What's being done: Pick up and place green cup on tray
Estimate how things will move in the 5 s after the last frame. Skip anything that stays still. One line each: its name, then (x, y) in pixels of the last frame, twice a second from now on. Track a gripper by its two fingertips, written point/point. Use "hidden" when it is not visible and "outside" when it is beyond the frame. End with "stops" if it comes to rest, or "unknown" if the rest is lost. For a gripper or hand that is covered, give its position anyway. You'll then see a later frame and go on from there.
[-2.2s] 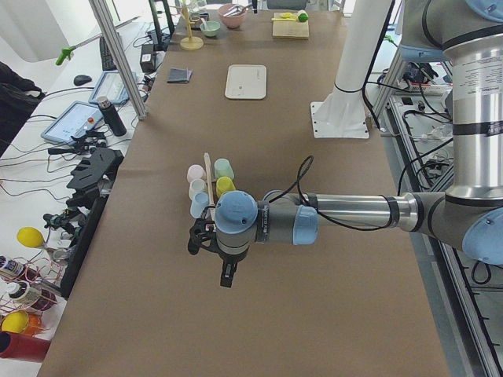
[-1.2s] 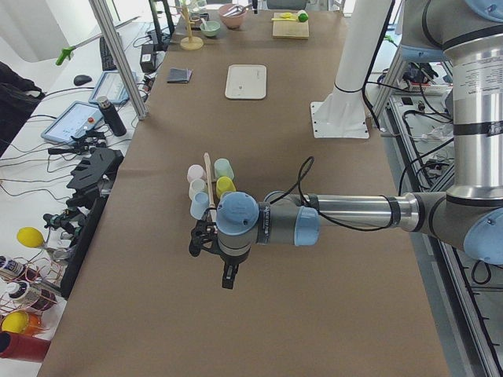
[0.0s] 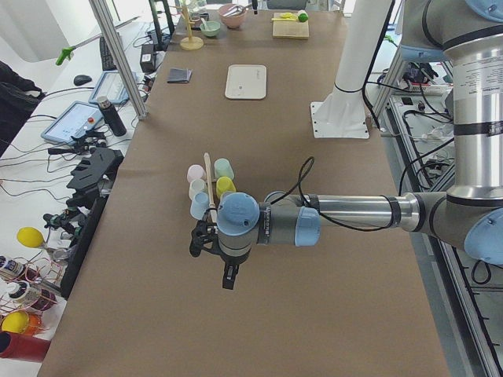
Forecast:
robot's left gripper: (229, 281)/(236, 251) (224, 270)/(232, 241) (227, 239)/(237, 213) (228, 194)/(238, 174) (230, 162)/(242, 146) (243, 152)/(257, 141) (247, 144)/(265, 141) (248, 140)/(266, 147) (247, 141)/(262, 154) (241, 147)/(255, 162) (235, 150)/(247, 166)
robot's right gripper: (256, 15)/(257, 7) (256, 15)/(256, 7) (257, 16)/(257, 9) (254, 13)/(253, 6) (253, 15)/(252, 11) (253, 23)/(252, 21) (245, 37)/(244, 34) (242, 59)/(243, 56) (243, 67)/(242, 65) (241, 63)/(241, 61) (242, 68)/(242, 65)

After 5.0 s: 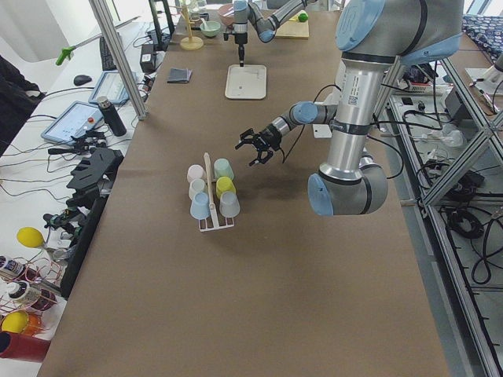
cream rectangular tray: (246, 82) (247, 82) (248, 83) (240, 88) (235, 95) (238, 112) (241, 121) (243, 121) stops
robot's left gripper: (235, 150)/(248, 165) (230, 150)/(241, 165) (225, 153)/(236, 168) (223, 156)/(235, 170) (218, 158)/(230, 173) (215, 162)/(227, 176) (214, 164)/(226, 178) (211, 166)/(223, 181) (211, 168)/(221, 181) (210, 165)/(218, 176) (210, 163)/(219, 175)
robot's right gripper: (242, 68)/(242, 65) (243, 69)/(243, 68) (243, 69)/(243, 69) (236, 72)/(236, 72) (231, 84)/(231, 83) (236, 99)/(236, 99) (239, 102)/(239, 102) (241, 102)/(241, 102) (241, 102)/(241, 101) (232, 91)/(234, 86) (224, 58)/(226, 54)

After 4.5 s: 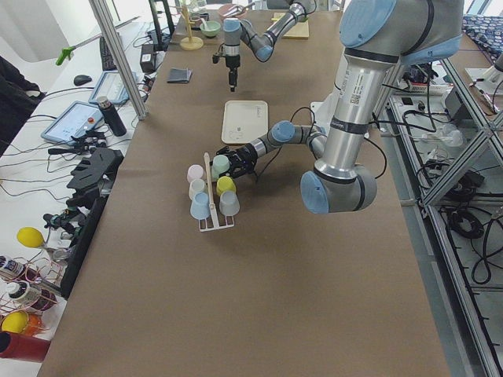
pale green cup: (220, 167) (224, 164) (228, 162) (230, 158) (232, 154) (234, 149) (236, 137) (241, 131) (251, 133) (263, 135) (259, 118)
robot's left gripper: (210, 165)/(218, 176) (211, 163)/(219, 175) (215, 159)/(223, 172) (224, 158)/(232, 170) (225, 156)/(233, 169) (223, 149)/(232, 162) (224, 133)/(232, 149) (228, 127)/(237, 142) (240, 130)/(249, 138) (253, 137)/(263, 139) (251, 117)/(261, 117)
robot's right gripper: (231, 88)/(233, 83) (224, 55)/(226, 52) (237, 34)/(237, 30) (245, 16)/(244, 9) (256, 5)/outside (258, 6)/outside stops

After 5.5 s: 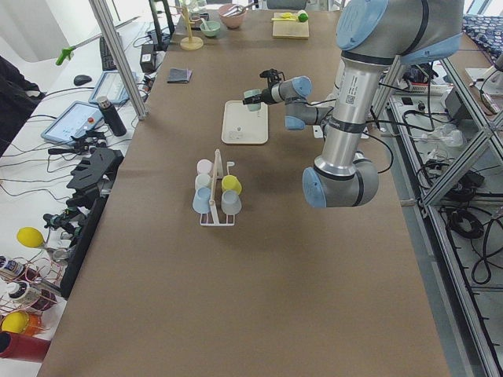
pale green cup: (253, 100) (252, 92) (251, 93) (251, 98) (251, 101) (251, 105) (251, 109) (251, 112) stops
robot's left gripper: (243, 103)/(253, 101) (244, 92)/(254, 89) (243, 94)/(252, 89) (242, 101)/(252, 95) (242, 105)/(252, 99) (242, 109)/(252, 103) (242, 112)/(252, 106) (241, 112)/(254, 105) (241, 109)/(254, 102) (242, 109)/(255, 101) (241, 101)/(254, 93)

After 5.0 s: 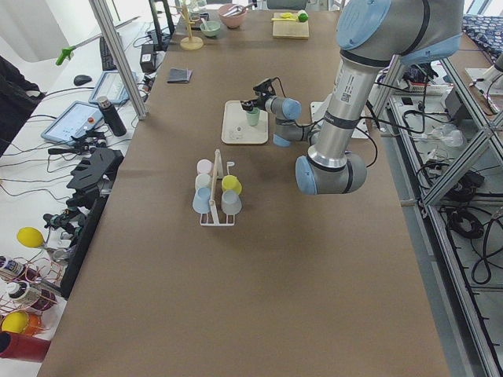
robot's left gripper: (241, 102)/(255, 94) (231, 90)/(245, 82) (209, 75)/(225, 68) (189, 76)/(206, 69) (175, 92)/(191, 81) (188, 120)/(202, 107) (187, 153)/(203, 139) (178, 179)/(195, 162) (186, 222)/(199, 198) (216, 268)/(226, 241) (220, 284)/(230, 256)

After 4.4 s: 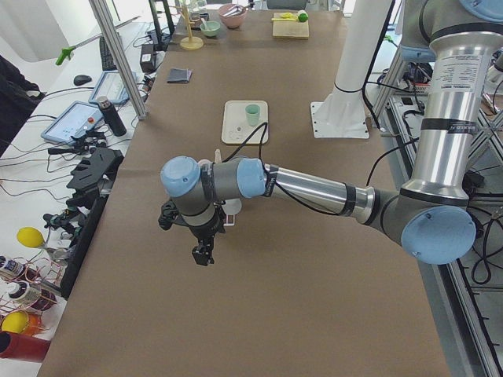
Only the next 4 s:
robot's left gripper: (212, 263)/(222, 235) (220, 283)/(230, 254) (214, 291)/(226, 262) (212, 289)/(225, 261) (214, 290)/(226, 262) (215, 291)/(227, 263) (216, 293)/(228, 265) stops

